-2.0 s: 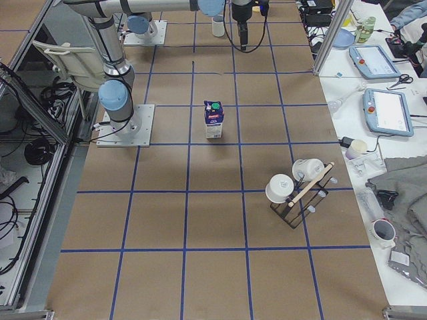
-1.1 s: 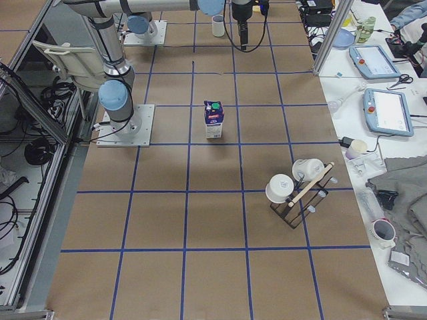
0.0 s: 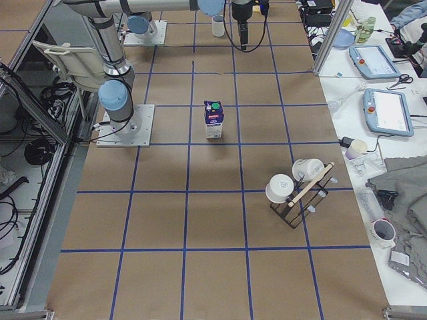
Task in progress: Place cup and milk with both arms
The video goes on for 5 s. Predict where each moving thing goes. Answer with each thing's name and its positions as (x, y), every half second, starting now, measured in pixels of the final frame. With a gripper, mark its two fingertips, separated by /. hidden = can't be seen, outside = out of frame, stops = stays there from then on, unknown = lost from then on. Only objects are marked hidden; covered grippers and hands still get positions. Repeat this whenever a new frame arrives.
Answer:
robot's left gripper: outside outside outside outside outside outside outside/(224, 7) (214, 8)/(218, 16) (212, 12)/(217, 20) (212, 15)/(216, 22) (213, 20)/(214, 22)
robot's right gripper: (242, 36)/(244, 49) (242, 36)/(244, 49) (242, 36)/(244, 49) (242, 36)/(244, 49) (242, 36)/(244, 49) (242, 36)/(244, 49) (242, 36)/(243, 49) (240, 37)/(242, 51) (234, 39)/(235, 52) (237, 39)/(238, 52) (239, 39)/(241, 53)

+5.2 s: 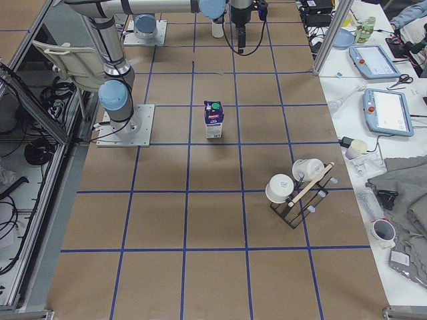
blue and white milk carton: (213, 119) (213, 119) (213, 119) (213, 119) (213, 119) (213, 119) (213, 119) (213, 119) (213, 120) (225, 112) (235, 100)
white cup: (218, 27) (230, 20) (237, 30) (243, 42) (248, 54) (248, 60) (246, 63) stops
robot's left gripper: (214, 21)/(215, 21) (225, 13)/(226, 14) (237, 13)/(238, 14) (246, 27)/(247, 28) (247, 46)/(247, 47) (241, 56)/(242, 56) (238, 57)/(239, 58) (237, 47)/(249, 52) (246, 19)/(256, 25) outside outside
robot's right gripper: (239, 40)/(241, 53) (239, 41)/(241, 54) (240, 44)/(242, 58) (239, 56)/(242, 71) (230, 77)/(234, 92) (221, 91)/(224, 106) (217, 99)/(220, 113) (213, 103)/(216, 116) (213, 107)/(215, 114) (221, 103)/(223, 109) (244, 79)/(245, 84)

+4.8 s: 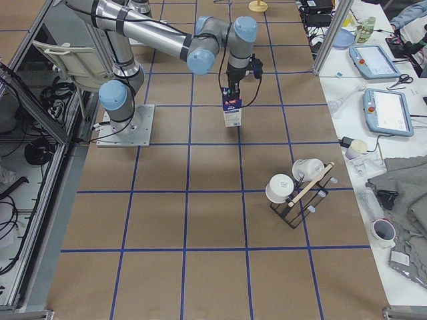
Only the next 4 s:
blue and white milk carton: (232, 107) (238, 93) (243, 78) (247, 70) stops
robot's right gripper: (233, 90)/(234, 96) (251, 67)/(251, 72) (247, 58)/(247, 63) (246, 57)/(246, 62) (247, 57)/(247, 65) (250, 41)/(251, 54) (237, 36)/(239, 49) (229, 32)/(231, 45) (235, 33)/(237, 47)

